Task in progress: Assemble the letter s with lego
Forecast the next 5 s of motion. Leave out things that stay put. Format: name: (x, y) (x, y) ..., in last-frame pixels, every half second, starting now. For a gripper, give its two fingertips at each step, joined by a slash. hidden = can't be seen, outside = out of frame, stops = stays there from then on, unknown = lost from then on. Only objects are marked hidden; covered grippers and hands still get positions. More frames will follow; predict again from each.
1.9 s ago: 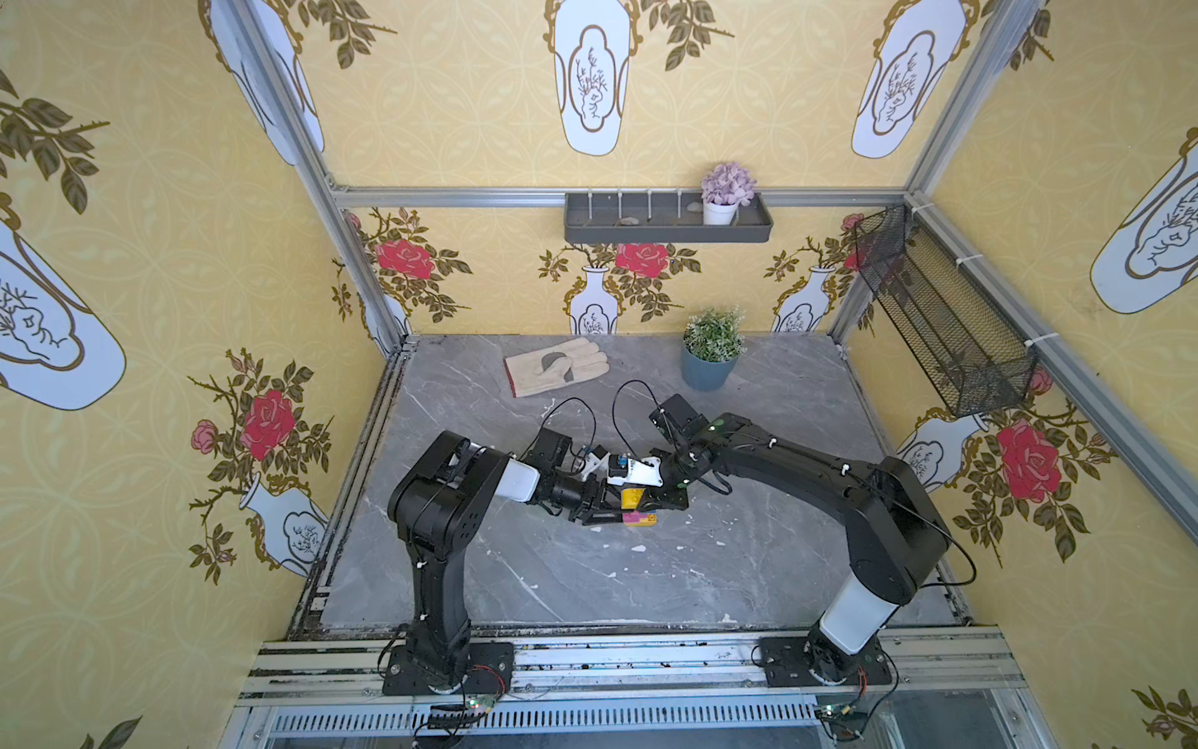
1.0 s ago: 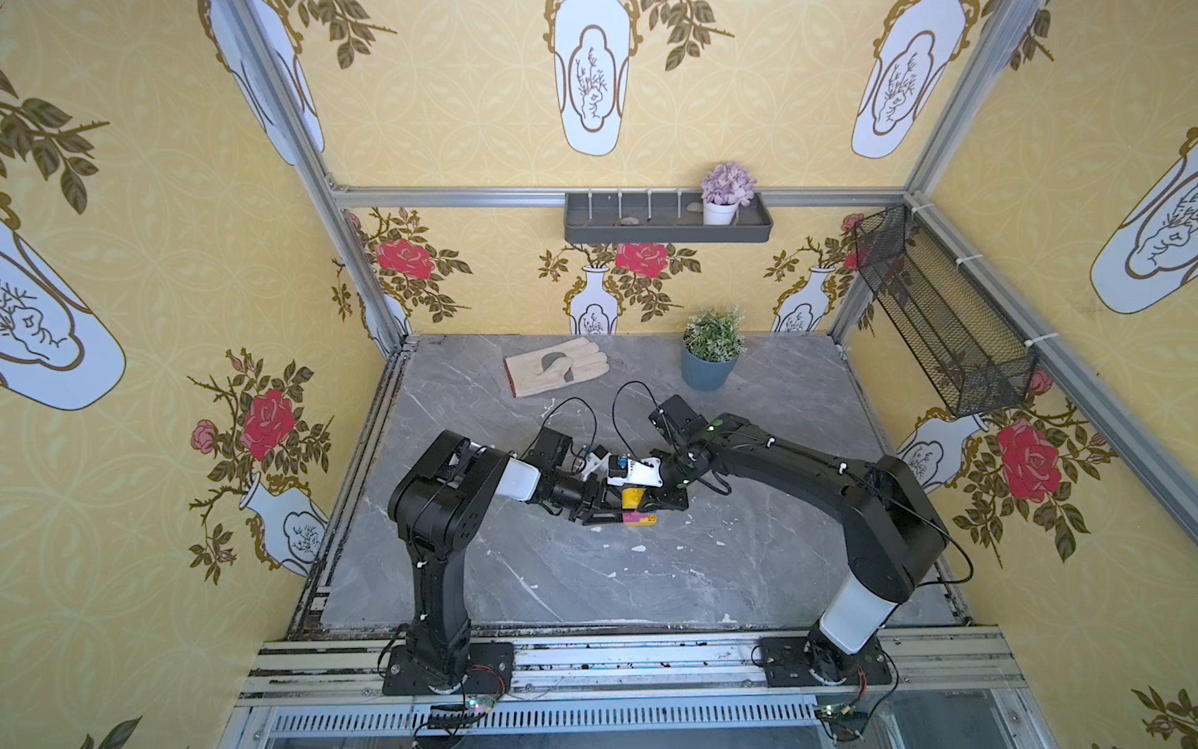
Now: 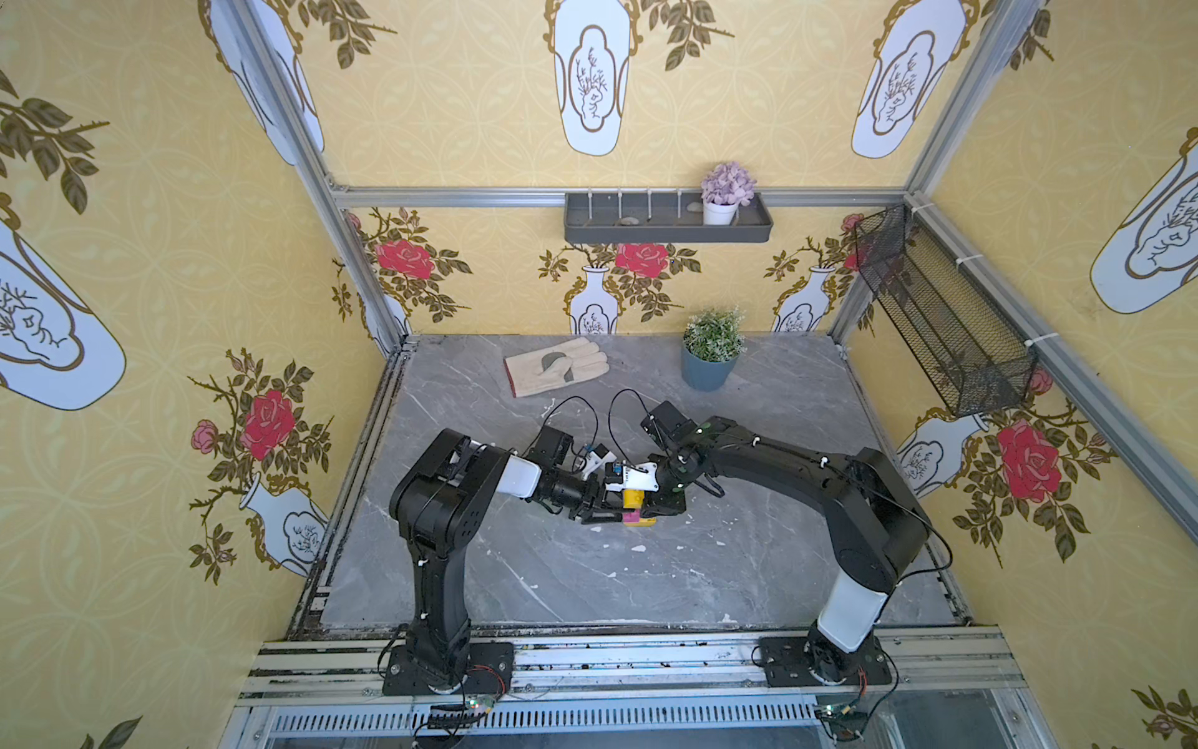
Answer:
robot's left gripper: (620, 519)/(631, 510) (618, 520)/(630, 510) (614, 521)/(626, 511) (608, 522)/(620, 511) (596, 523)/(611, 514) (569, 500)/(592, 505) (571, 485)/(594, 493) (571, 483)/(594, 492) (568, 488)/(591, 497) stops
robot's right gripper: (644, 515)/(643, 494) (645, 515)/(644, 488) (647, 515)/(647, 488) (647, 512)/(647, 483) (665, 481)/(673, 454) (674, 512)/(685, 493) (657, 535)/(672, 514) (654, 535)/(669, 513) (642, 530)/(654, 506) (638, 536)/(647, 512) (636, 529)/(644, 508)

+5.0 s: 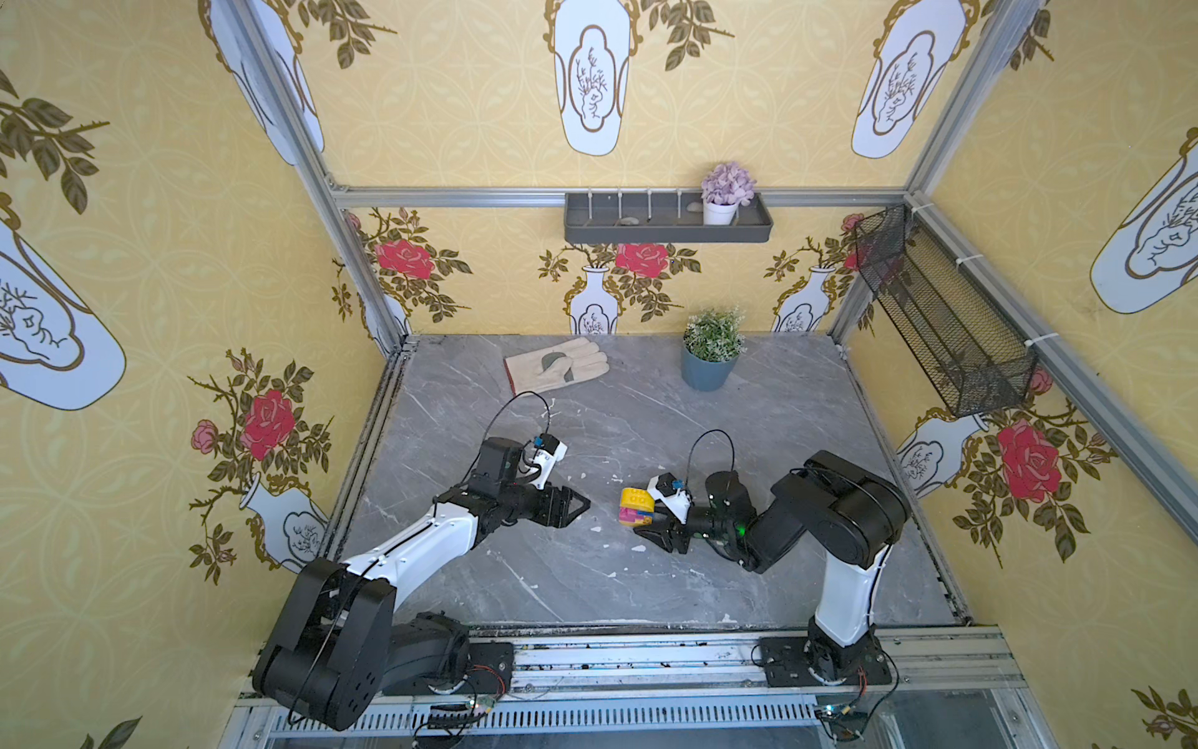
yellow, pink and blue lego assembly: (636, 507) (636, 504) (636, 501) (636, 497) (638, 489) (635, 487) (632, 485) (630, 480) stops
robot's right gripper: (636, 530)/(644, 508) (636, 525)/(642, 510) (637, 523)/(642, 511) (638, 519)/(643, 507) (638, 510)/(641, 502) (637, 510)/(639, 507) (634, 506)/(637, 506) (632, 499)/(634, 502) stops

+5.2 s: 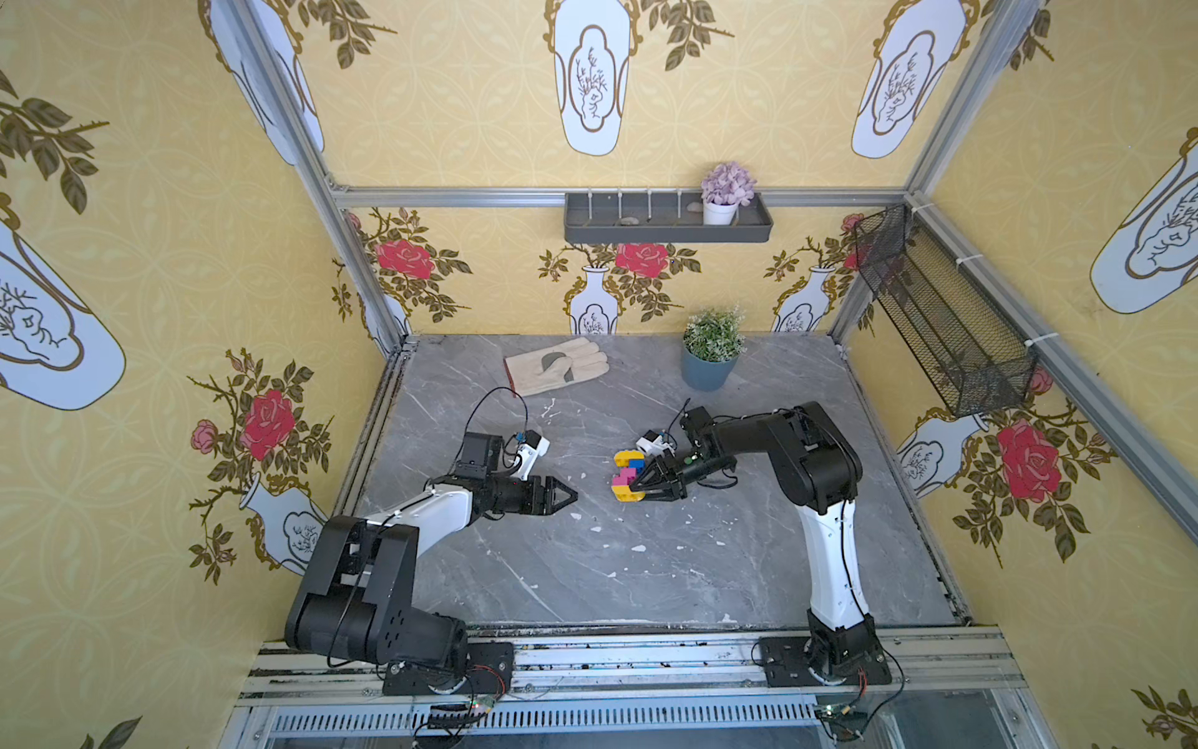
robot's left gripper: (555, 496)/(576, 496) (553, 496)/(574, 496) (551, 495)/(572, 495) (551, 495)/(572, 494) (550, 494)/(571, 493) (550, 492)/(571, 492) (548, 488)/(569, 488) (535, 464)/(559, 469) (482, 439)/(519, 439) (461, 444)/(499, 442) (456, 447)/(498, 448)
robot's right gripper: (633, 493)/(636, 500) (632, 491)/(636, 500) (631, 489)/(636, 500) (633, 484)/(640, 495) (636, 487)/(647, 497) (631, 480)/(655, 492) (640, 468)/(672, 469) (709, 429)/(744, 434) (771, 431)/(808, 437) (782, 450)/(820, 456) (777, 458)/(817, 461)

